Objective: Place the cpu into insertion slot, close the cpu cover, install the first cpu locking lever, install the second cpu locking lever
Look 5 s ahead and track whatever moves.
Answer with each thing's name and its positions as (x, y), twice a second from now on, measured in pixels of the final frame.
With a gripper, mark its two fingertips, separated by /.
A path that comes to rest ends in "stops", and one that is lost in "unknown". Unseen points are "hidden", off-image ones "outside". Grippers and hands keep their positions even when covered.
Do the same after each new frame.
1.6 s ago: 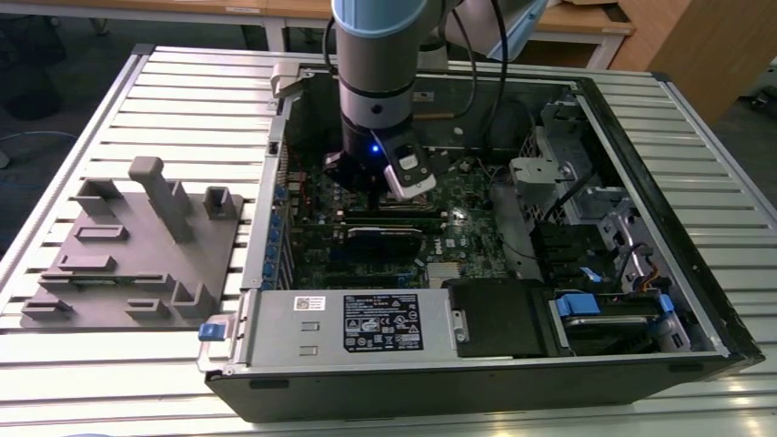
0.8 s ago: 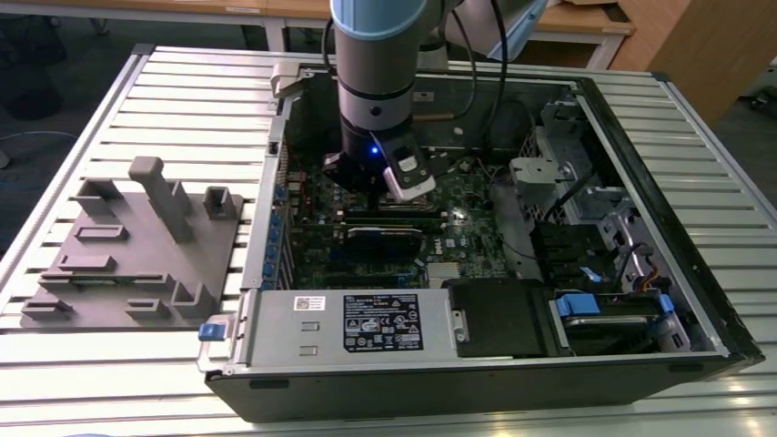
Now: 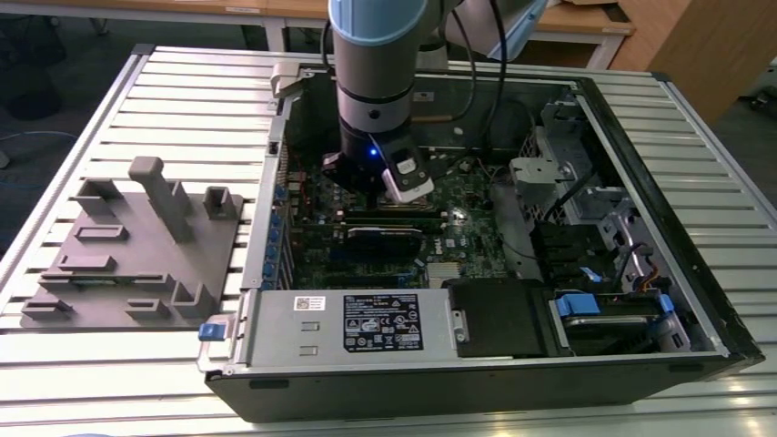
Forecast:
gripper: (372, 205)/(371, 205) (370, 204)/(370, 204) (369, 203)/(369, 203) (369, 204)/(369, 204) (369, 204)/(368, 204) (369, 202)/(368, 202) (369, 197)/(369, 197) (370, 192)/(369, 192) (370, 187)/(369, 187) stops

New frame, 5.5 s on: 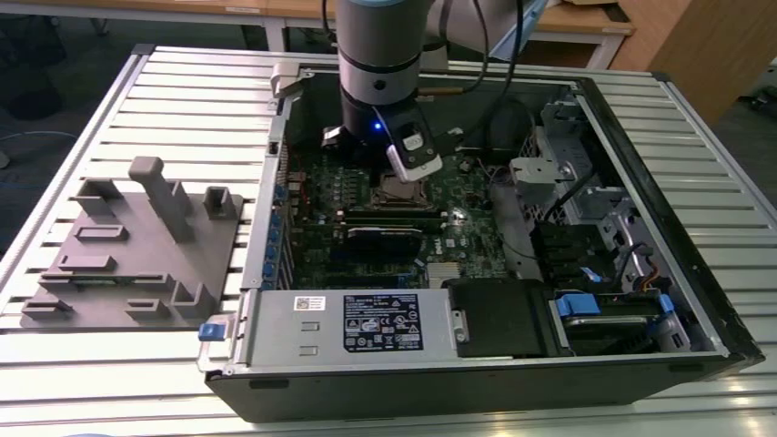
gripper: (374, 182)/(374, 182) (379, 183)/(379, 183) (384, 184)/(384, 184) (385, 185)/(385, 185) (385, 187)/(385, 187) (385, 189)/(384, 189) (381, 193)/(381, 193) (378, 196)/(378, 196) (378, 199)/(378, 199) (375, 203)/(375, 203) (371, 206)/(370, 206)

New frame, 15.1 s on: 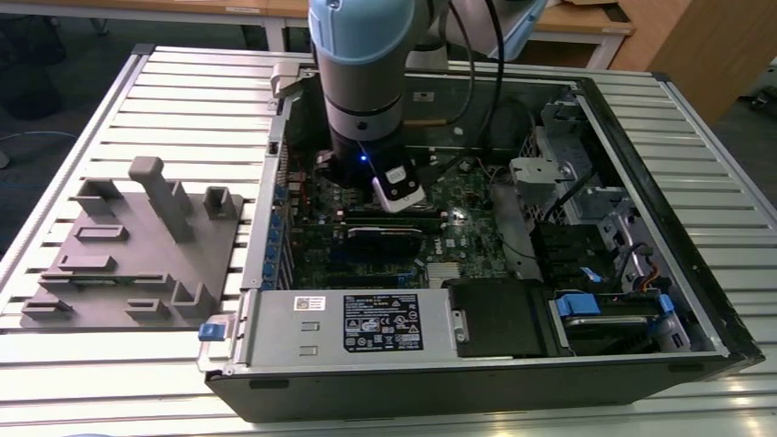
gripper: (368, 199)/(368, 199) (375, 199)/(374, 199) (383, 199)/(383, 199) (389, 198)/(388, 198) (391, 196)/(391, 196) (392, 192)/(392, 192) (393, 191)/(393, 191) (396, 190)/(396, 190) stops

